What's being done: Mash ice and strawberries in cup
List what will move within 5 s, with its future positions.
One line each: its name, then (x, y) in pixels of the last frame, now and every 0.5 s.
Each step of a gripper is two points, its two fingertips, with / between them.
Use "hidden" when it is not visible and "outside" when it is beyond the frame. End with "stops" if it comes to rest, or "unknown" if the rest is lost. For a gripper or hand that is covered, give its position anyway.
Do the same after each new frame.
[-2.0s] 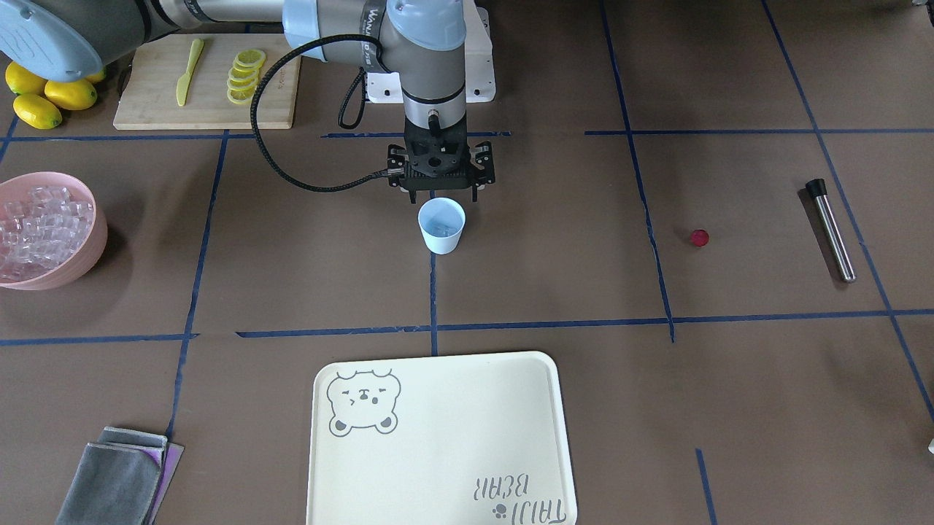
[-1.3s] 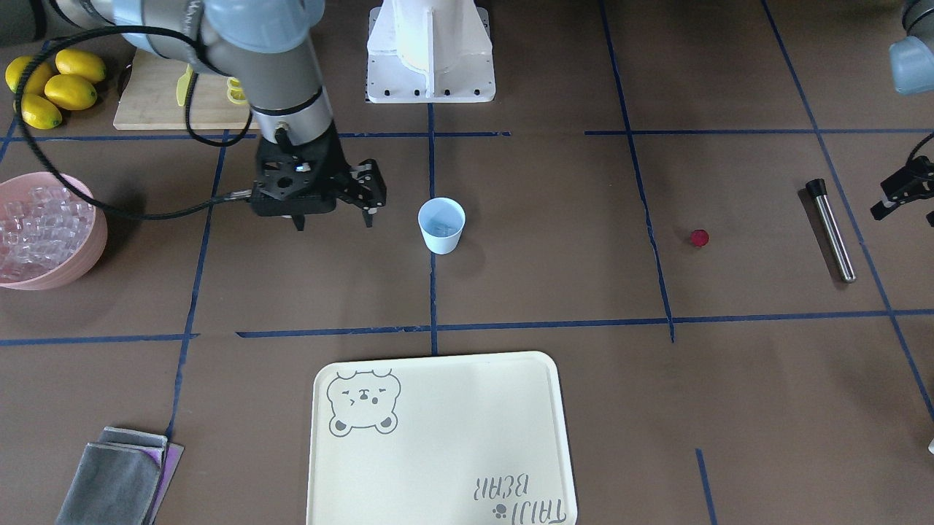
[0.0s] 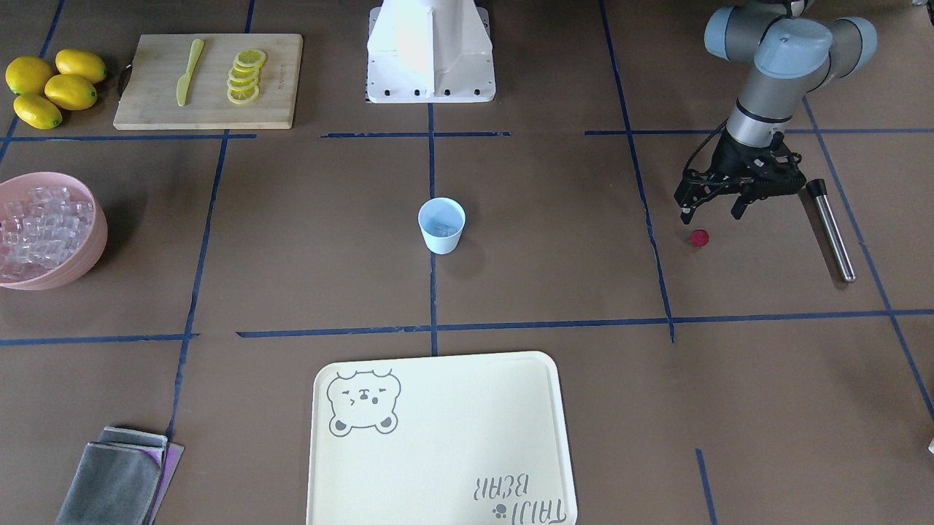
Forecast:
red strawberry: (699, 238) (699, 238) (699, 238) (699, 238) (700, 238) (702, 238) (685, 227) (659, 211) (626, 198) (553, 203) (480, 209)
robot's left gripper: (732, 217)/(685, 221) (728, 231)/(683, 234) (727, 234)/(684, 237) (723, 239)/(682, 242) (720, 241)/(682, 244) (716, 242)/(683, 244) (706, 241)/(691, 242) (683, 215)/(667, 216) (605, 194)/(587, 195) (510, 202)/(491, 205) (465, 213)/(446, 216)
robot's right gripper: (6, 237)/outside outside outside outside outside outside outside outside outside outside outside

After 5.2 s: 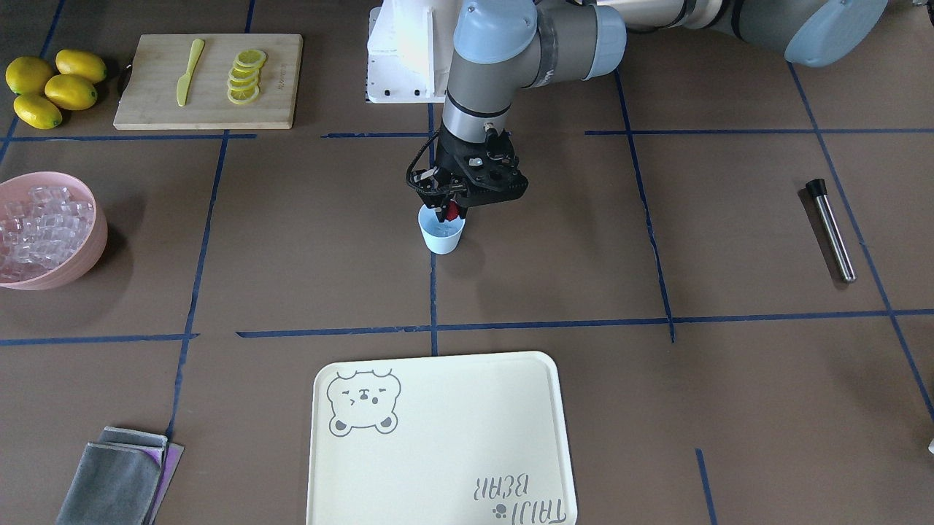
red strawberry: (451, 211) (447, 211) (445, 213) (445, 222) (445, 231) stops
robot's left gripper: (457, 217)/(439, 220) (451, 216)/(433, 219) (450, 215)/(432, 217) (462, 210)/(422, 215) (471, 206)/(416, 211) (547, 213)/(491, 214) (727, 227)/(669, 223) (869, 224)/(814, 219) (894, 246)/(845, 243) (904, 254)/(858, 256) (891, 260)/(848, 264)

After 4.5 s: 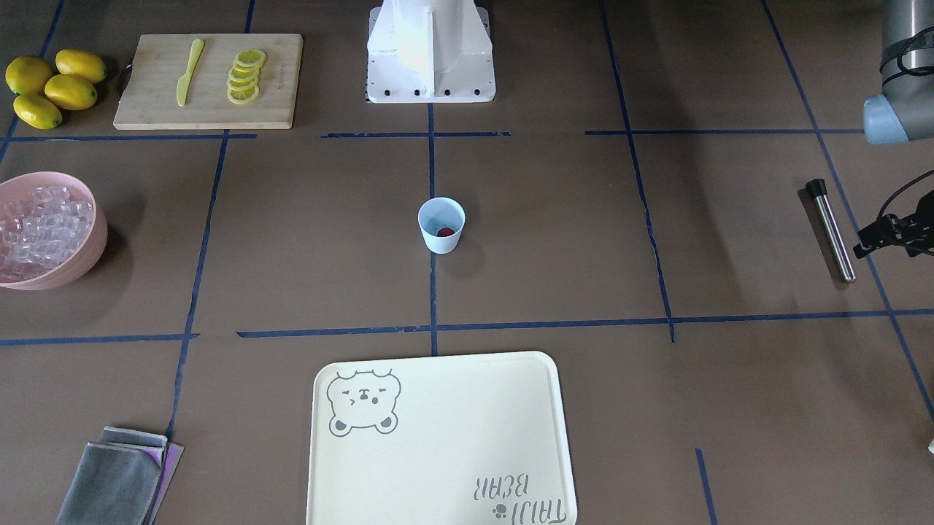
steel muddler with black tip: (830, 229) (830, 229) (830, 229) (830, 229) (830, 229) (830, 229) (830, 229) (824, 225) (793, 222) (753, 232) (639, 214)
robot's left gripper: (904, 254)/(857, 256) (892, 260)/(849, 264) (873, 262)/(829, 266) (871, 257)/(827, 260) (859, 256)/(816, 257) (852, 258)/(817, 259) (842, 256)/(829, 256) (841, 256)/(827, 255) (816, 245)/(800, 242) (782, 261)/(763, 254) (682, 257)/(662, 246)

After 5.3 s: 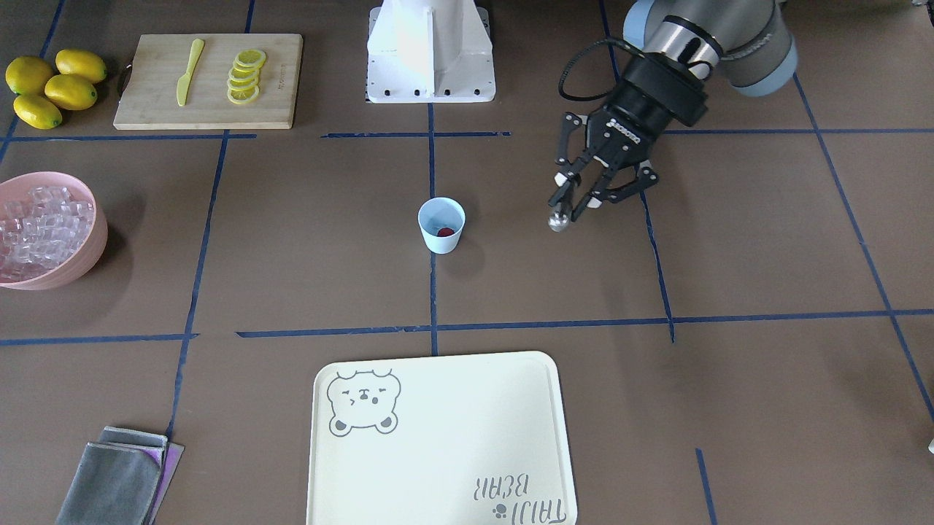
steel muddler with black tip: (563, 203) (517, 168) (482, 147) (474, 157) (465, 166) (455, 175) (442, 184) (441, 191) (443, 199) (445, 207) (445, 209)
robot's left gripper: (582, 226)/(563, 213) (507, 161)/(492, 143) (484, 159)/(470, 139) (487, 171)/(471, 154) (475, 165)/(457, 151) (461, 182)/(444, 169) (449, 187)/(432, 173) (446, 185)/(430, 171) (447, 192)/(431, 178) (450, 201)/(434, 188) (450, 210)/(435, 197)

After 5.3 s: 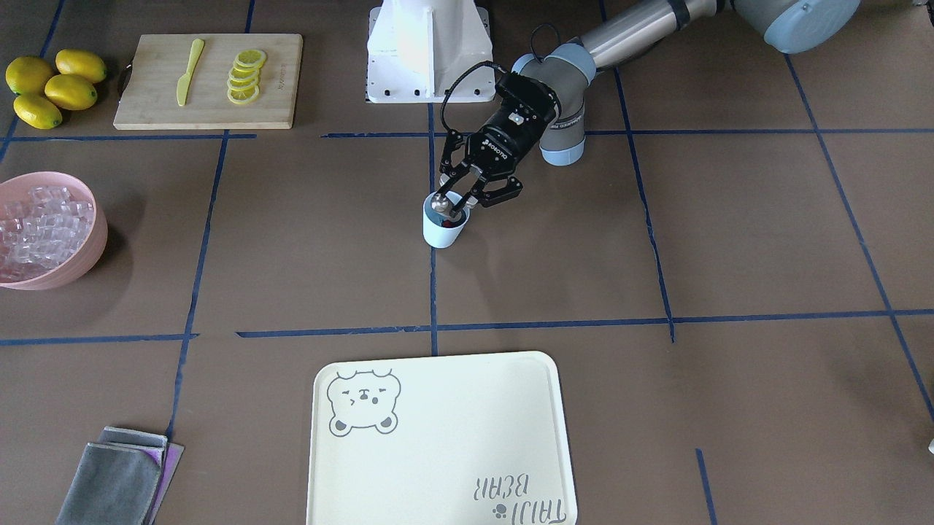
steel muddler with black tip: (445, 210) (437, 192) (430, 175) (463, 181) (544, 220) (631, 245) (704, 241) (777, 237) (827, 232) (847, 225) (850, 221)
robot's left gripper: (448, 214)/(433, 202) (441, 212)/(425, 200) (431, 183)/(415, 169) (451, 165)/(433, 148) (546, 230)/(528, 211) (664, 289)/(649, 274) (752, 305)/(739, 298) (822, 280)/(811, 279) (856, 260)/(844, 261) (878, 256)/(864, 257) (855, 253)/(841, 254)

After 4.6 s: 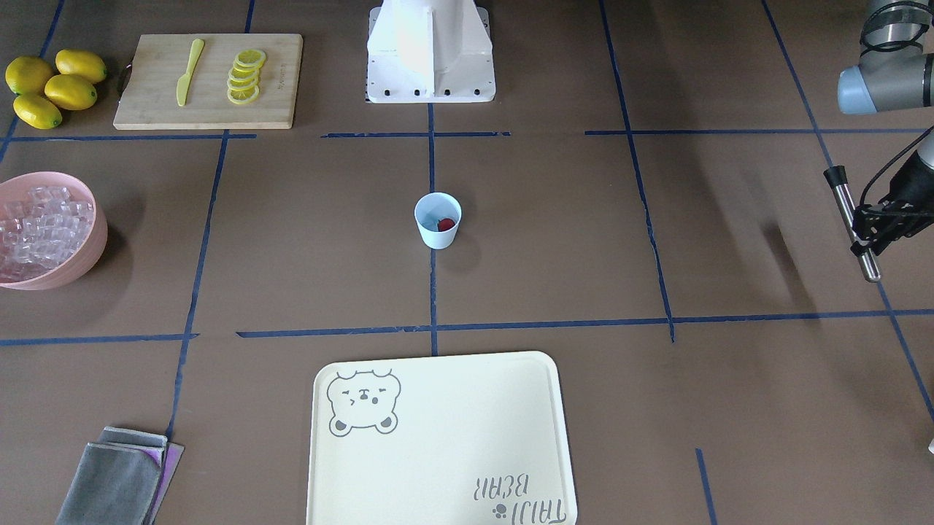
steel muddler with black tip: (852, 223) (849, 220) (846, 217) (842, 215) (837, 218) stops
robot's left gripper: (872, 254)/(858, 255) (854, 252)/(840, 253) (855, 246)/(840, 247) (854, 245)/(839, 245) (854, 244)/(839, 245) (867, 242)/(829, 243) (861, 235)/(813, 235) (932, 225)/(872, 220) outside outside outside

